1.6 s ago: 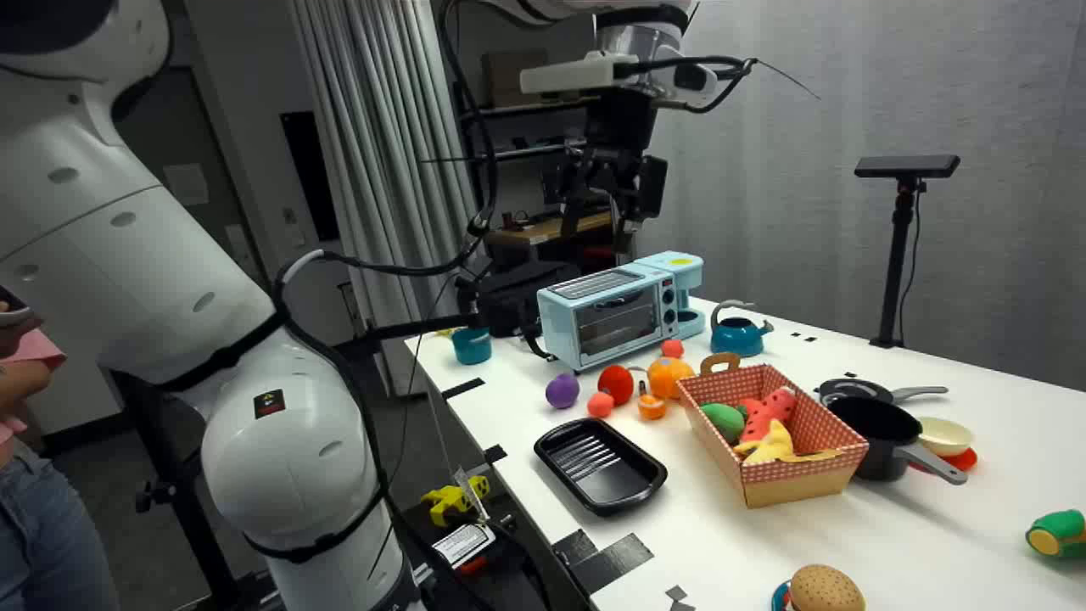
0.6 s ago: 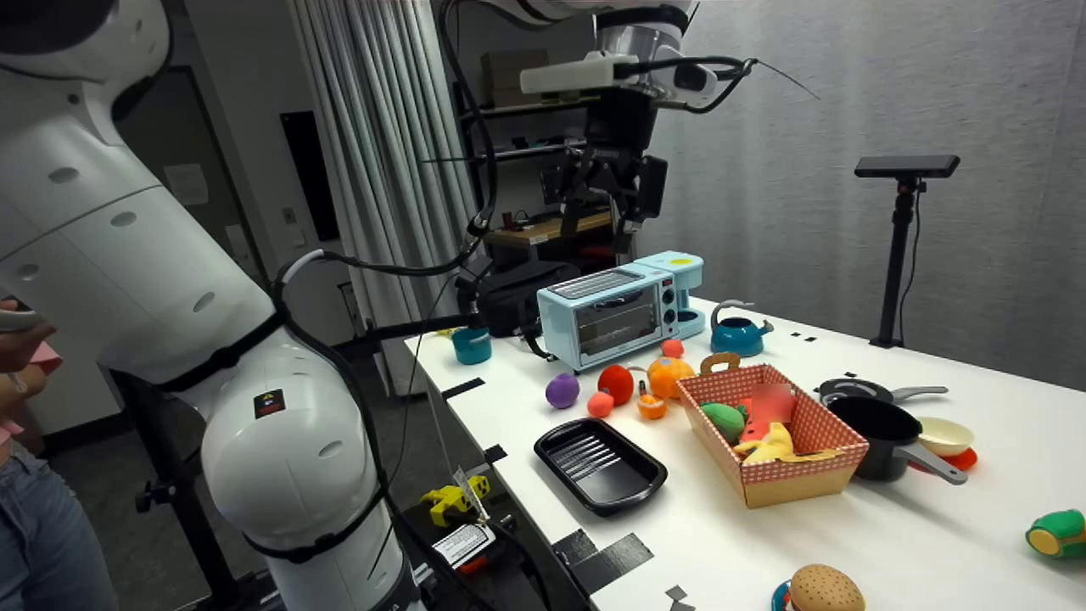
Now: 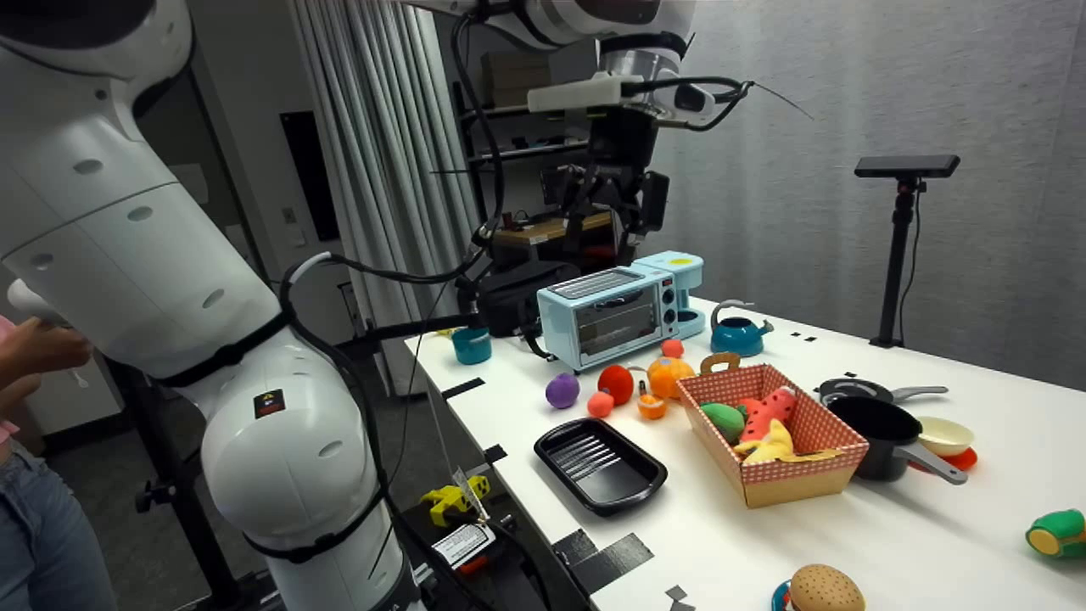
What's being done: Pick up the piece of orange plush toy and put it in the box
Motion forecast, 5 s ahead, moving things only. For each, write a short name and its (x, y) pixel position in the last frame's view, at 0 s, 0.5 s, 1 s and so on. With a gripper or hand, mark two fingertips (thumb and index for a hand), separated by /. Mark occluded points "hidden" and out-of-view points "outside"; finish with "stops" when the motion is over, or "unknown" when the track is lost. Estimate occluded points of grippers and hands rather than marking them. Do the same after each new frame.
operator's hand: (41, 317)/(90, 346) (76, 305)/(115, 331) (112, 294)/(139, 316) (116, 277)/(145, 279) (64, 278)/(113, 264) (7, 313)/(58, 309) (33, 314)/(86, 312) (52, 294)/(109, 289) (61, 307)/(118, 297) (71, 320)/(126, 305) (80, 330)/(134, 312)
gripper: (623, 265)/(574, 252) (655, 293)/(602, 285) (676, 313)/(622, 308) (680, 323)/(627, 319) (687, 324)/(635, 325) (687, 325)/(635, 326) (686, 329)/(634, 330) (679, 347)/(628, 346) (678, 344)/(631, 345) (688, 343)/(643, 346) (695, 353)/(650, 357)

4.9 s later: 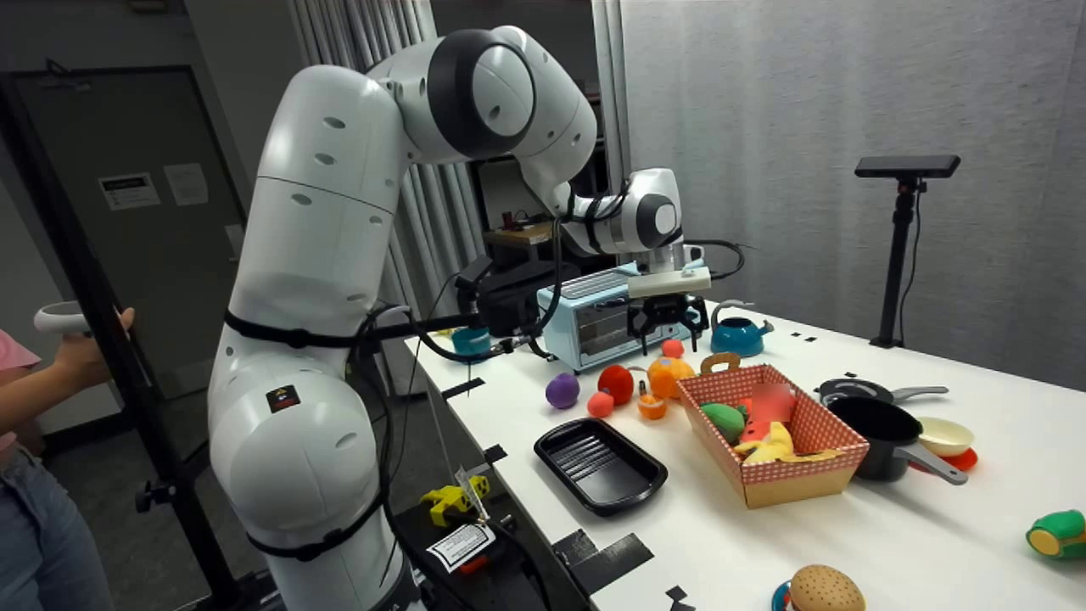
orange plush piece: (682, 392) (682, 392) (682, 392) (682, 392) (679, 402) (677, 404) (679, 404) (681, 403) (687, 398) (694, 376) (699, 337)
operator's hand: (78, 329)/(132, 311) (85, 332)/(137, 317) (92, 335)/(141, 323) (98, 336)/(144, 326) (100, 338)/(146, 329) (95, 349)/(146, 340) (98, 363)/(147, 355) (102, 360)/(149, 356) (98, 346)/(144, 344) (76, 331)/(123, 329) (42, 325)/(88, 324)
gripper: (693, 349)/(648, 353) (696, 361)/(651, 363) (692, 374)/(648, 374) (699, 386)/(655, 383) (694, 392)/(663, 390) (697, 391)/(669, 389) (710, 396)/(666, 392) (713, 406)/(669, 400) (706, 412)/(676, 408) (699, 395)/(687, 394) (695, 331)/(685, 333)

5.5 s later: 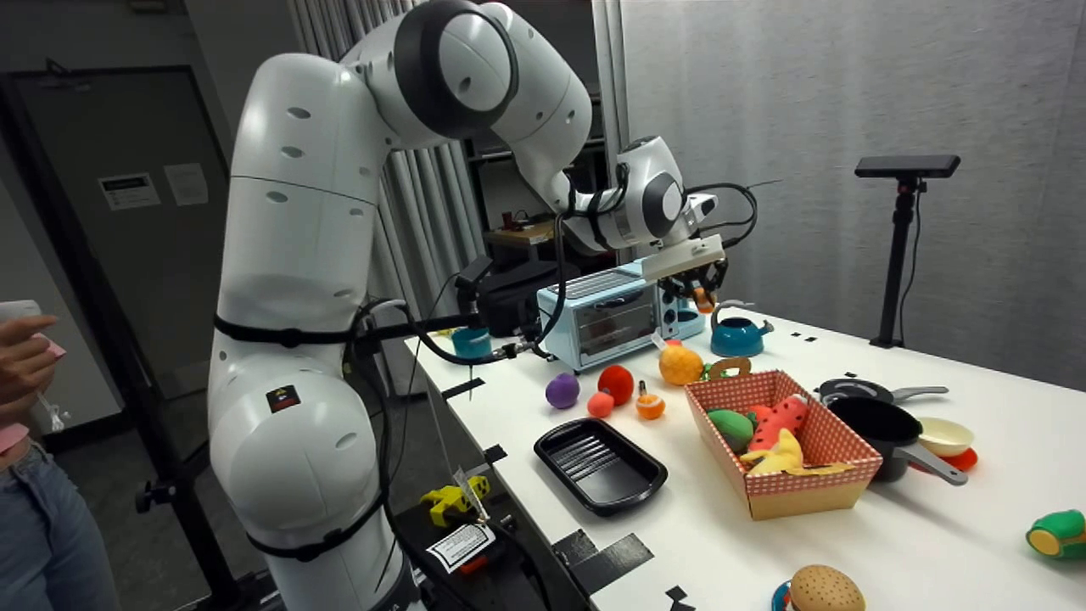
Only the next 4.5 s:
orange plush piece: (703, 300) (740, 296) (772, 307) (772, 331) (733, 399) stops
operator's hand: (10, 319)/(56, 319) (15, 375)/(61, 379) (7, 392)/(56, 407) (4, 390)/(47, 398) (2, 378)/(39, 389) (3, 360)/(37, 367) outside (84, 369)/(118, 397) (91, 386)/(120, 409) (68, 372)/(95, 392)
gripper: (711, 304)/(701, 306) (747, 297)/(736, 299) (779, 311)/(766, 312) (785, 324)/(759, 324) (790, 319)/(737, 320) (776, 316)/(724, 317) (766, 316)/(715, 318) stops

